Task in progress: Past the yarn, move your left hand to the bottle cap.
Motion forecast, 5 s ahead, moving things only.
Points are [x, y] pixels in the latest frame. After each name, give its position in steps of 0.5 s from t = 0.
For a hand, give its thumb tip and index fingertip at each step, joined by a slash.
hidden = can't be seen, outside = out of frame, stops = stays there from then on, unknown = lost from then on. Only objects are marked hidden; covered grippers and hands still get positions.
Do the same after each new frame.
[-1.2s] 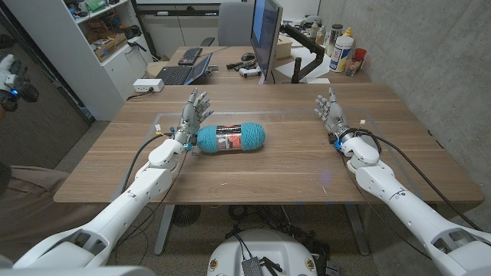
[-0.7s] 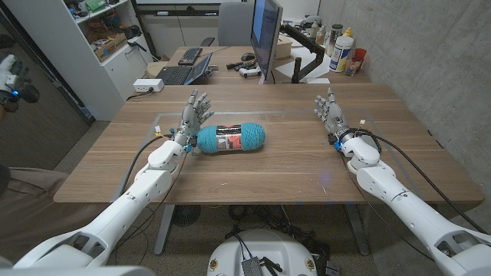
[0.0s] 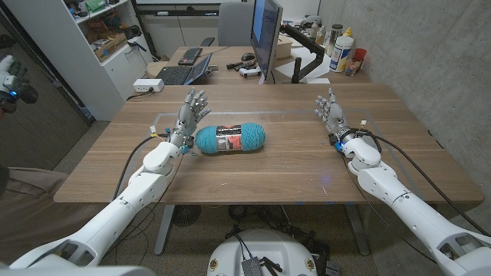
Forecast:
left robot hand: [193, 88]/[203, 91] [190, 88]/[199, 91] [188, 90]/[195, 91] [187, 94]/[190, 91] [184, 98]/[184, 94] [180, 104]/[180, 99] [182, 110]/[179, 105] [187, 115]/[183, 110] [192, 118]/[186, 112] [196, 122]/[189, 114] [199, 127]/[188, 116]

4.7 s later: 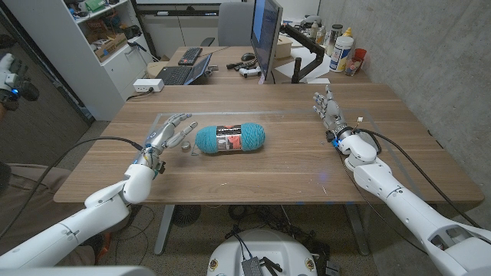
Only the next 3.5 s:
left robot hand: [197, 123]/[189, 114] [200, 129]/[187, 117] [199, 135]/[186, 123] [197, 138]/[185, 126] [195, 141]/[184, 128] [194, 140]/[182, 130] [195, 142]/[182, 132] [196, 147]/[184, 135]

